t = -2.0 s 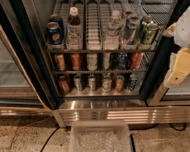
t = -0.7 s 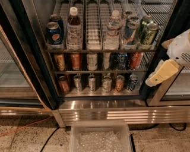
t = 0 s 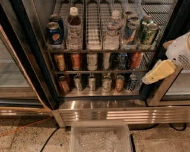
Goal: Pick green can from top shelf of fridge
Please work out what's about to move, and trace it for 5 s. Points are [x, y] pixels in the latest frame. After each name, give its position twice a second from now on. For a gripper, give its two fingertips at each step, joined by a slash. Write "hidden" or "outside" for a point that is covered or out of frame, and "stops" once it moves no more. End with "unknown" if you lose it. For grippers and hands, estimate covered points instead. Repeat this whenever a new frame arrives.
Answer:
robot gripper: [144, 81]/[163, 45] [139, 75]/[166, 46] [135, 68]/[167, 45] [134, 64]/[168, 43] [133, 62]/[166, 43] [132, 61]/[164, 43] [131, 63]/[168, 42] [127, 60]/[165, 42] [123, 56]/[162, 42] [126, 53]/[159, 43] [128, 52]/[159, 42]

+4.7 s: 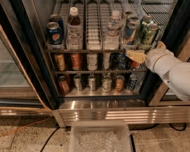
robot gripper: [126, 53]/[159, 42] [129, 51]/[159, 42] [131, 49]/[159, 41] [132, 47]/[158, 40] [134, 45]/[158, 40] [133, 44]/[157, 38] [134, 42]/[158, 37] [135, 41]/[160, 36] [136, 40]/[160, 35] [137, 39]/[160, 34] [139, 38]/[161, 34]

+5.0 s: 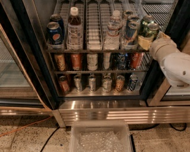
green soda can: [149, 35] [149, 35] [149, 35] [149, 35] [149, 35] [149, 35] [149, 35] [149, 35] [151, 32] [153, 27] [157, 28]
green soda can: [145, 27] [145, 27] [145, 27] [145, 27] [145, 27] [145, 27] [145, 27] [145, 27] [145, 27] [145, 28] [147, 31]
robot gripper: [139, 38]/[161, 34] [139, 38]/[160, 33] [138, 37]/[160, 33] [139, 37]/[160, 33] [139, 36]/[160, 33] [140, 36]/[159, 33] [140, 36]/[159, 33] [140, 36]/[159, 33] [141, 33]/[160, 30] [142, 28]/[163, 25] [146, 30]/[167, 25]

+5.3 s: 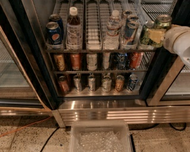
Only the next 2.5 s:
green soda can: [160, 31] [167, 39] [168, 46] [157, 52] [146, 58] [139, 62]
robot gripper: [149, 33]/[170, 26] [154, 41]/[177, 33] [155, 49]/[179, 40] [145, 56]/[167, 45] [135, 63]/[155, 49] [128, 67]/[148, 52]

